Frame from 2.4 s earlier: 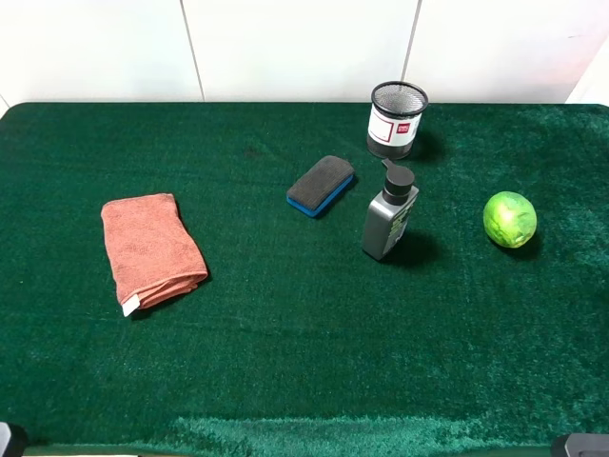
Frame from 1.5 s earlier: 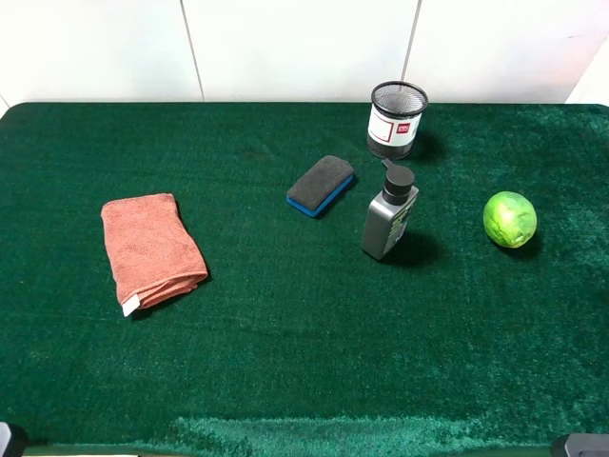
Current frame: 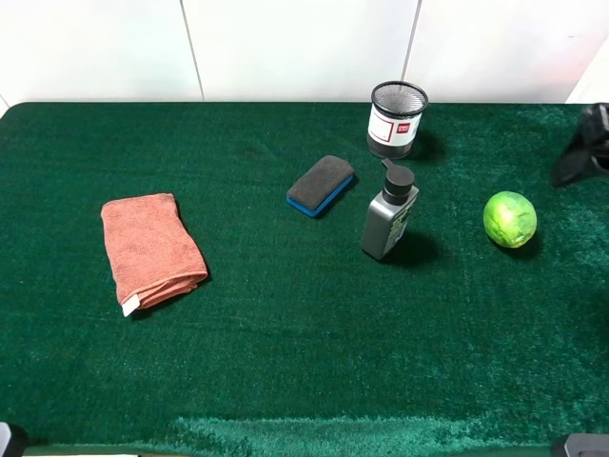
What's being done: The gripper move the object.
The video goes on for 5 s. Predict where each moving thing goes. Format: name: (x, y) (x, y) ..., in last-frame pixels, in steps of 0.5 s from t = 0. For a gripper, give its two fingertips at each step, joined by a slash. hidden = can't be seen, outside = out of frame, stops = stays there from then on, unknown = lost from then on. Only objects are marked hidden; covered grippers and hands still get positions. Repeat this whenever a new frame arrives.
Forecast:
green oval fruit: (510, 220) (510, 220) (510, 220) (510, 220) (510, 220) (510, 220) (510, 220) (511, 220) (514, 215) (522, 202) (550, 179)
black robot gripper: (554, 185)/(607, 185) (519, 167)/(598, 162) (497, 185)/(575, 181) (483, 212)/(552, 211) (474, 226)/(542, 224) (473, 233)/(537, 229) (477, 232)/(535, 229) (481, 232)/(533, 228) (486, 226)/(535, 222) (492, 213)/(543, 207) (513, 191)/(573, 187)

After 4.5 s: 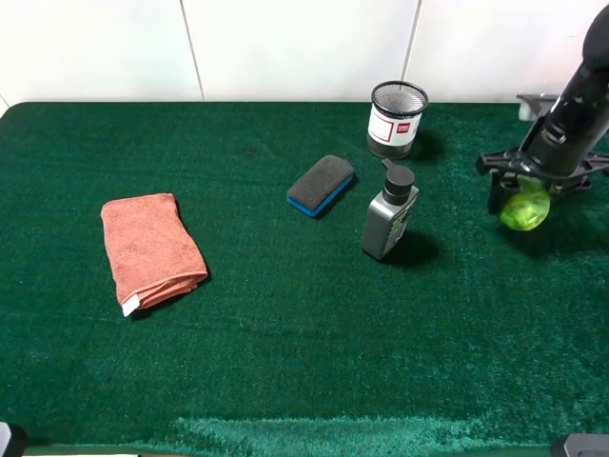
green oval fruit: (522, 202) (550, 179) (553, 169) (531, 149) (481, 122) (415, 122) (343, 146) (304, 172) (300, 200) (305, 224) (305, 233)
black robot gripper: (492, 212)/(543, 207) (513, 191)/(573, 186) (512, 181)/(578, 175) (489, 161)/(560, 153) (439, 136)/(512, 128) (374, 139)/(446, 130) (305, 163)/(372, 152) (271, 189)/(330, 176) (271, 217)/(322, 203) (278, 241)/(324, 225) (280, 251)/(324, 234)

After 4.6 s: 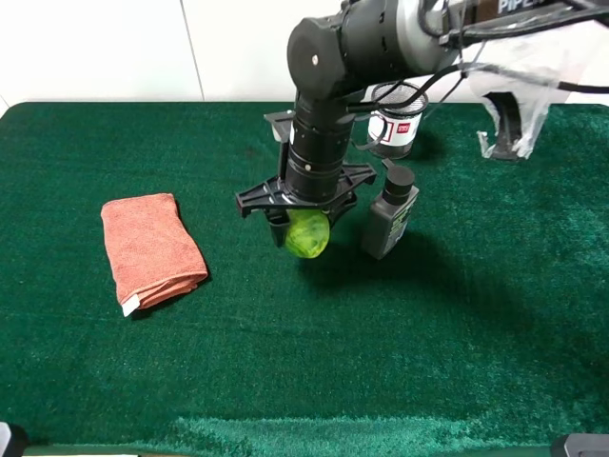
green oval fruit: (305, 229) (305, 234) (305, 243) (304, 243) stops
black robot gripper: (280, 247)/(324, 230) (280, 252)/(324, 235) (281, 260)/(324, 243) (277, 263)/(329, 243) (271, 268)/(337, 245) (268, 249)/(339, 226) (263, 216)/(341, 195) (271, 136)/(361, 116) (338, 78)/(440, 56) (465, 122)/(570, 96) (541, 218)/(607, 205)

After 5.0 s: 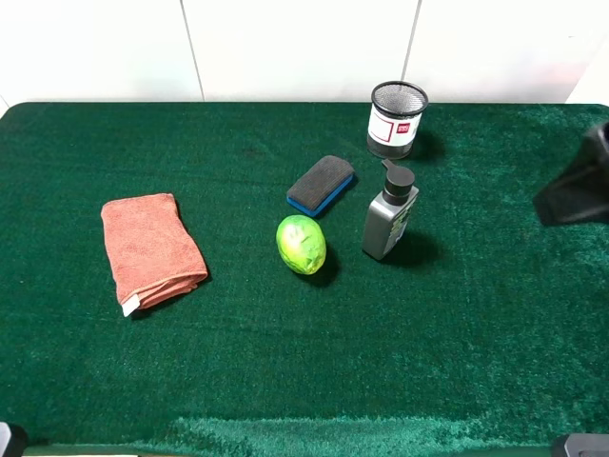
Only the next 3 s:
black robot gripper: (541, 218)/(607, 205) (591, 236)/(607, 228) outside outside outside outside outside

